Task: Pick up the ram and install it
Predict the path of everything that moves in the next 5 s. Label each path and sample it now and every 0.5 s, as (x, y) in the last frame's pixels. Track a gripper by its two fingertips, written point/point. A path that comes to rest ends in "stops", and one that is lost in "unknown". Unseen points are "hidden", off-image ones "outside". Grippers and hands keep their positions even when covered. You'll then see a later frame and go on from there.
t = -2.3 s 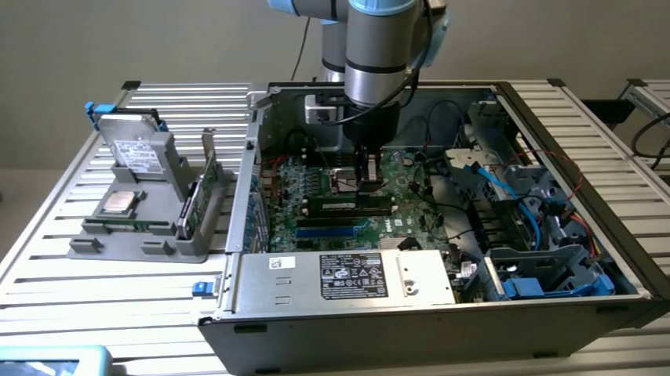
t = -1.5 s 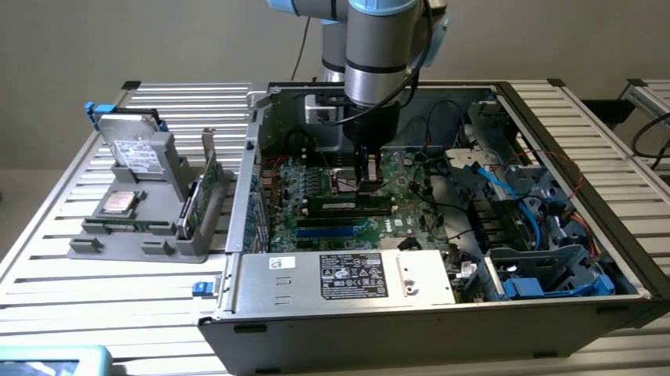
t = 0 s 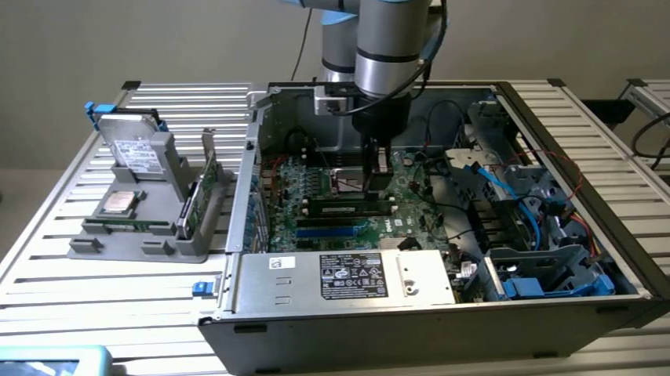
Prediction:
gripper: (368, 191)/(370, 201) (375, 186)/(377, 195) (381, 186)/(383, 195) (381, 186)/(383, 195) (381, 186)/(383, 195) (381, 189)/(382, 192) (380, 191)/(380, 191) (376, 193)/(376, 193) stops

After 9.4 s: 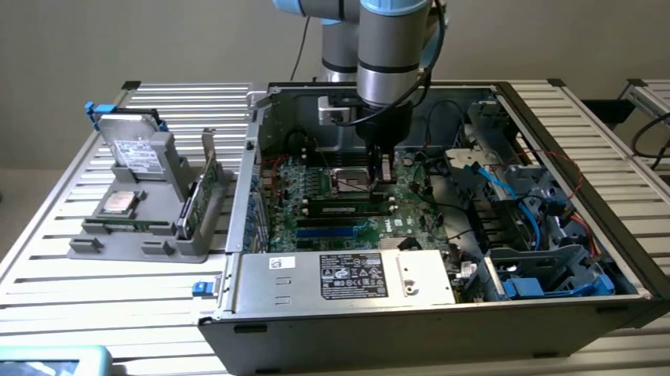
gripper: (375, 201)/(375, 201) (369, 196)/(369, 196) (356, 196)/(356, 196) (342, 197)/(342, 197) (335, 198)/(335, 198) stops

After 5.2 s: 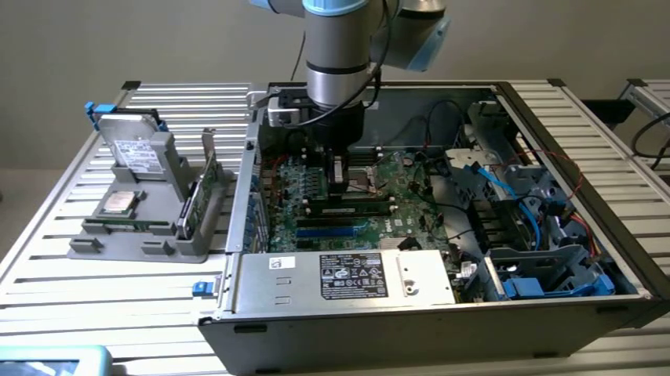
gripper: (335, 203)/(335, 203) (337, 200)/(337, 200) (345, 199)/(345, 199) (351, 198)/(351, 198) stops

